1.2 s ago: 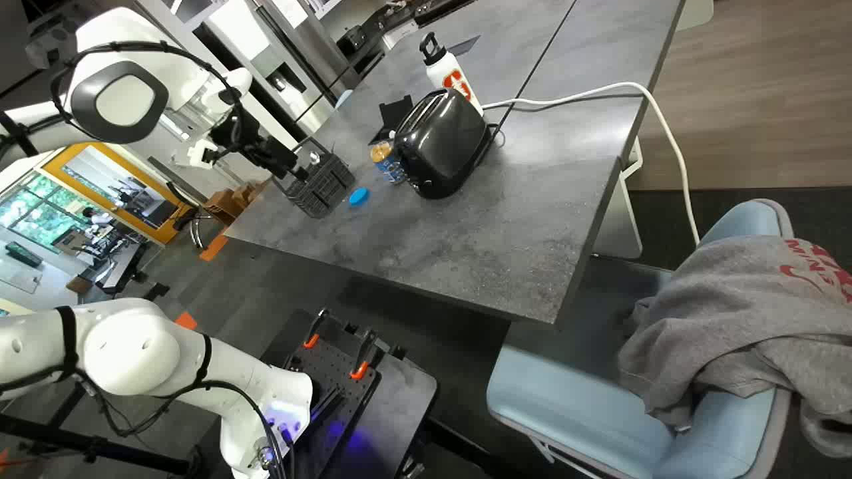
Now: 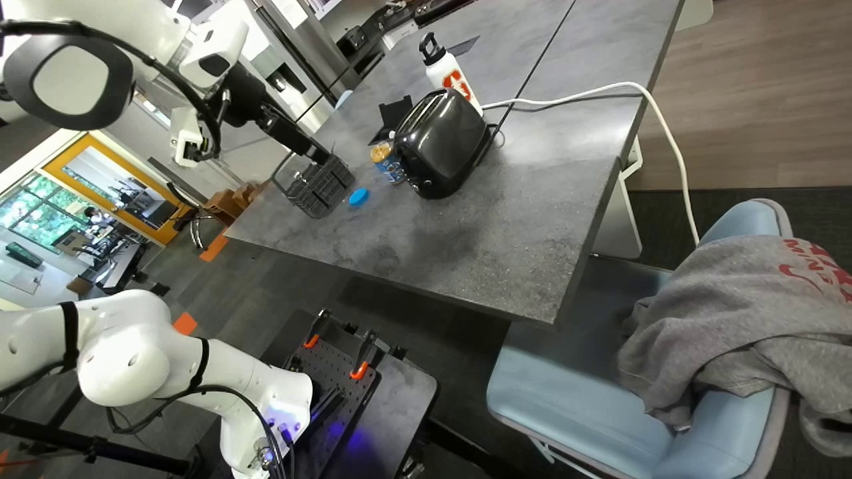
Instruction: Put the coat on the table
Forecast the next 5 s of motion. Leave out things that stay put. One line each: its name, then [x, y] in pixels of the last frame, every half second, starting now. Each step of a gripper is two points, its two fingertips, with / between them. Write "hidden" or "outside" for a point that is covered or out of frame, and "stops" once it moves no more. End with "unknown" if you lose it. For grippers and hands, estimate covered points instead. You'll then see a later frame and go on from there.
grey coat with red print: [748, 322] [748, 322] [748, 322] [748, 322] [748, 322] [748, 322] [748, 322] [748, 322] [748, 322] [743, 305] [737, 288]
gripper: [326, 157]/[307, 141] [406, 163]/[386, 126] [428, 165]/[408, 128] [523, 177]/[508, 117] [640, 256]/[633, 190] [669, 285]/[663, 219] [681, 301]/[674, 237] [722, 335]/[720, 271] [742, 354]/[745, 300] [755, 331]/[755, 310] [753, 307]/[752, 294]

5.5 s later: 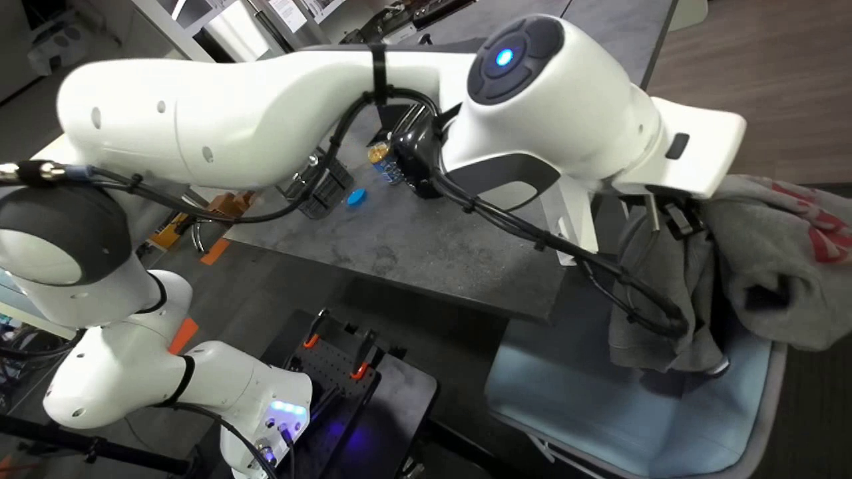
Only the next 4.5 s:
grey coat with red print: [732, 273] [634, 210] [562, 169] [522, 173] [485, 133] [412, 83] [415, 91] [443, 126] [472, 168] [501, 210]
gripper: [700, 216]/[694, 205] [589, 148]/[580, 142] [482, 104]/[474, 100] [454, 106]/[446, 102] [401, 39]/[392, 37] outside outside [412, 51]/[403, 46] [464, 131]/[457, 125] [487, 181]/[479, 172]

